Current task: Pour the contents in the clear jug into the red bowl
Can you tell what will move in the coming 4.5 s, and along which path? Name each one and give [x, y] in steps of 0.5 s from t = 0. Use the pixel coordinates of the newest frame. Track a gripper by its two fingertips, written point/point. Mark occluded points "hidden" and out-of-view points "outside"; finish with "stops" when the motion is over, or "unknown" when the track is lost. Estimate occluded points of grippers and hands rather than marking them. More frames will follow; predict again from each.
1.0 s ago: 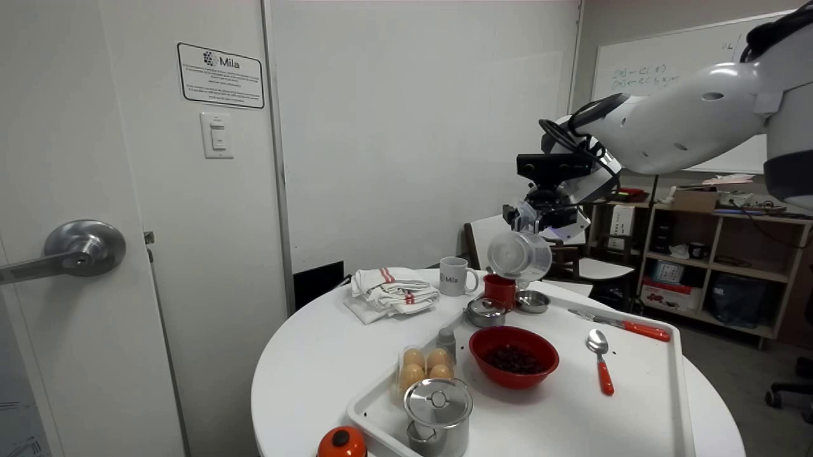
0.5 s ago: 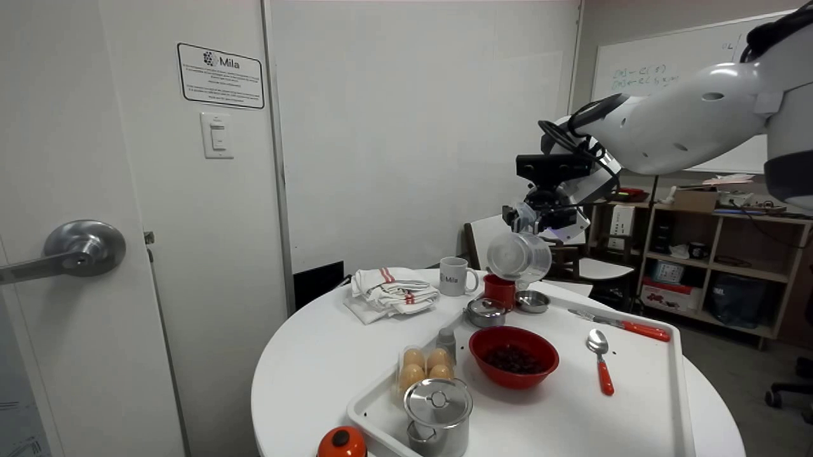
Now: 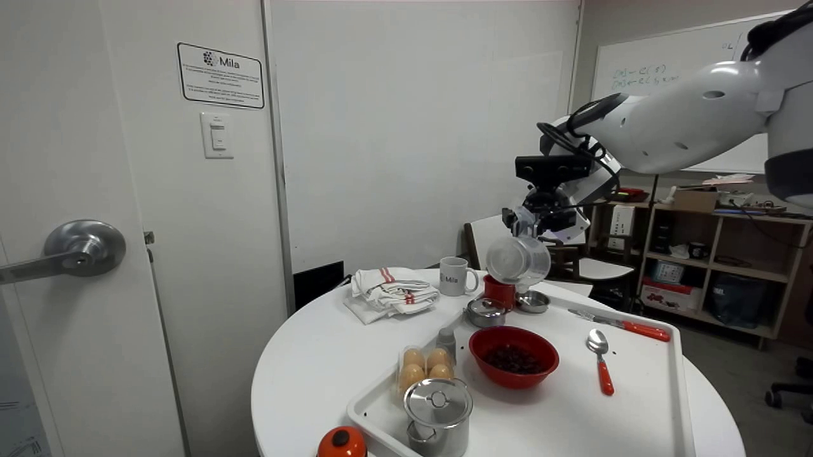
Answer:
clear plastic jug: [518, 258] [508, 283] [512, 296] [538, 296] [556, 299] [562, 307] [568, 315] [572, 323] stops
gripper: [535, 238]/[519, 237] [522, 265]/[507, 263] [524, 277]/[509, 274] [550, 277]/[535, 274] [575, 279]/[561, 276] [573, 280]/[562, 276] [574, 293]/[564, 289] [576, 313]/[565, 309] [580, 315]/[558, 307] [589, 315]/[551, 303]

